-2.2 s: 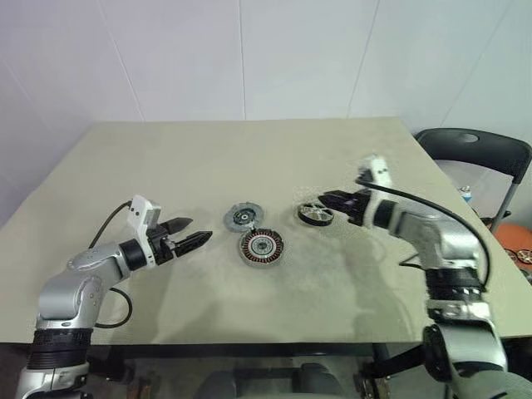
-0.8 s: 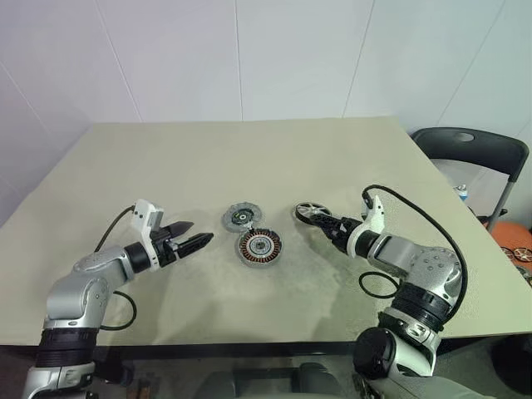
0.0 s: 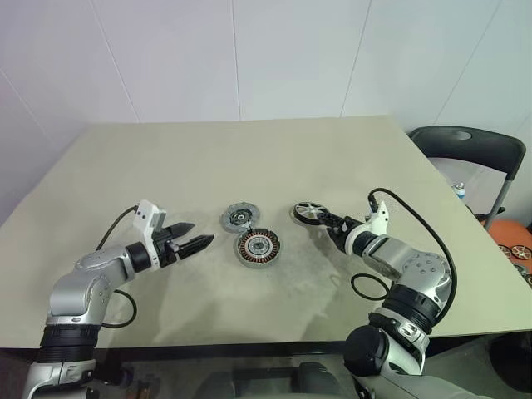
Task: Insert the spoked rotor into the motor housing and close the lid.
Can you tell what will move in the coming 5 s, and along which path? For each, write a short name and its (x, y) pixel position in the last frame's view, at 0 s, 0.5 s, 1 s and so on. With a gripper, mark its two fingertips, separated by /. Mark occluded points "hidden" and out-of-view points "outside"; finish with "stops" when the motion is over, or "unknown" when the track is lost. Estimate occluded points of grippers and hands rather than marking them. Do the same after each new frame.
spoked rotor: (313, 214) (311, 214) (302, 214) (285, 216) (261, 232) (251, 243) (258, 238) (260, 237) (258, 243) stops
right gripper: (317, 211)/(318, 218) (310, 216)/(317, 227) (305, 221)/(310, 228) (291, 224)/(296, 230) (269, 240)/(275, 244) (259, 248)/(266, 252) (267, 243)/(273, 249) (269, 243)/(275, 249) (268, 249)/(274, 254) (266, 248)/(273, 253) (263, 240)/(272, 250)

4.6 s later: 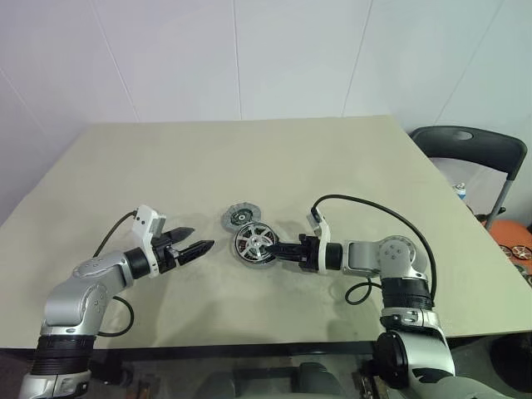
spoked rotor: (256, 243) (260, 244) (259, 244) (283, 230) (283, 229) (284, 229) (285, 229) (284, 228) (282, 228) stops
motor housing with copper coils: (256, 247) (259, 247) (258, 247) (280, 234) (280, 234) (281, 234) (282, 234) (280, 233) stops
round grey motor lid: (241, 217) (239, 214) (238, 214) (249, 209) (250, 211) (251, 211) (252, 210) (251, 211) stops
right gripper: (264, 248)/(271, 253) (263, 238)/(272, 249) (261, 236)/(271, 249) (274, 196)/(282, 209) (278, 205)/(288, 218) (286, 186)/(277, 202) (271, 186)/(283, 218) (271, 196)/(290, 229) (277, 206)/(297, 237) (280, 211)/(299, 240) (281, 212)/(295, 236)

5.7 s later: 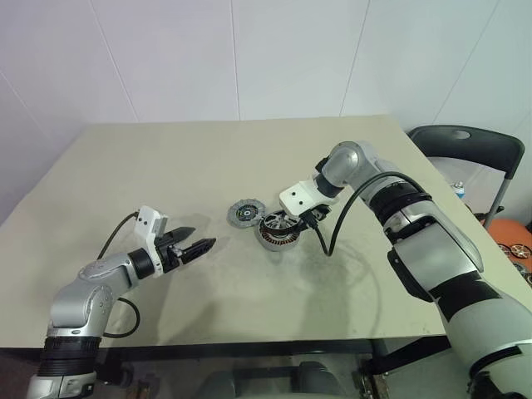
right gripper: (283, 213)/(289, 230) (278, 214)/(288, 235) (273, 214)/(290, 243) (294, 216)/(315, 244) (250, 195)/(269, 224) (251, 205)/(270, 234) (254, 214)/(272, 241) (258, 215)/(277, 240) (263, 216)/(274, 234) (270, 224)/(274, 232) (270, 223)/(274, 230)

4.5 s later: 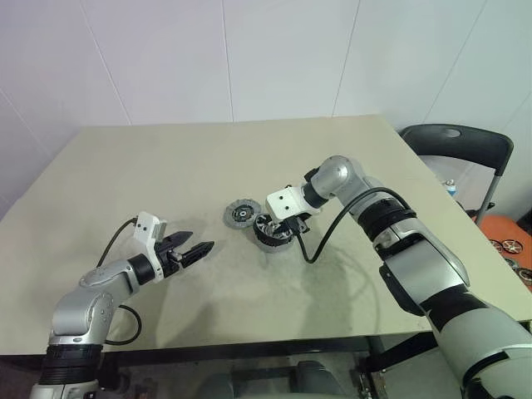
spoked rotor: (273, 228) (271, 225) (278, 221) (280, 220) (280, 226) (277, 228) (277, 231) (277, 231) (277, 231) (277, 231) (278, 227)
right gripper: (270, 224)/(274, 232) (270, 223)/(274, 230) (277, 218)/(280, 225) (280, 217)/(283, 223) (280, 222)/(285, 228) (277, 221)/(286, 232) (273, 218)/(291, 239) (270, 199)/(288, 221) (285, 213)/(303, 233) (289, 219)/(305, 237) (293, 225)/(299, 234)

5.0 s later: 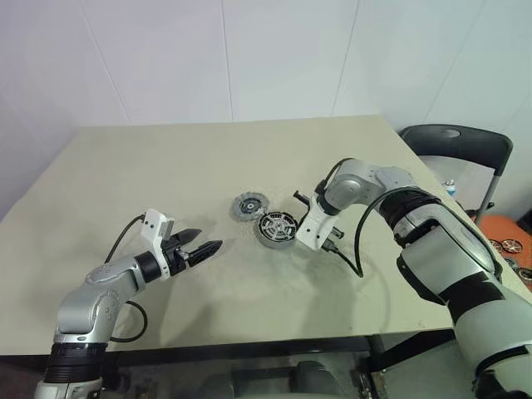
spoked rotor: (278, 227) (274, 233) (254, 253) (251, 247) (247, 241) (248, 243) (248, 243) (248, 243) (250, 239) (264, 239) (268, 247)
motor housing with copper coils: (277, 230) (273, 235) (254, 255) (251, 250) (247, 244) (248, 245) (248, 245) (248, 245) (250, 242) (263, 243) (268, 250)
round grey motor lid: (250, 206) (258, 208) (246, 225) (251, 218) (256, 211) (257, 211) (257, 211) (257, 211) (263, 210) (288, 219) (307, 234)
right gripper: (293, 225)/(299, 234) (285, 230)/(291, 237) (268, 249)/(272, 254) (262, 246)/(266, 252) (256, 244)/(260, 250) (258, 243)/(263, 251) (260, 242)/(266, 250) (262, 241)/(269, 249) (265, 240)/(270, 247) (275, 242)/(280, 248) (275, 251)/(279, 257)

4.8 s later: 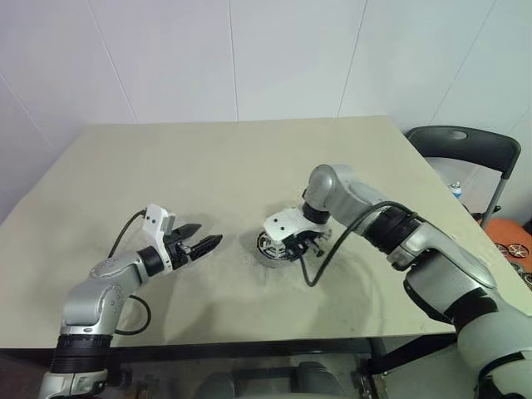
spoked rotor: (277, 245) (254, 249) (254, 244) (256, 242) (261, 241) stops
motor housing with copper coils: (277, 249) (254, 251) (254, 247) (255, 245) (261, 244) stops
round grey motor lid: (311, 229) (300, 241) (300, 242) (300, 242) (304, 243) (306, 244) (308, 244) (308, 242) (308, 238) (308, 235) (296, 229)
left gripper: (201, 224)/(223, 235) (200, 229)/(222, 240) (201, 229)/(222, 240) (200, 227)/(221, 238) (194, 214)/(215, 226) (197, 205)/(216, 220) (204, 204)/(222, 220) stops
right gripper: (286, 248)/(290, 254) (258, 255)/(263, 263) (253, 251)/(259, 263) (250, 218)/(255, 234) (294, 197)/(289, 207) (337, 218)/(329, 221) (346, 240)/(345, 246) (335, 247)/(335, 255) (322, 247)/(322, 256) (319, 243)/(319, 252) (302, 221)/(304, 230)

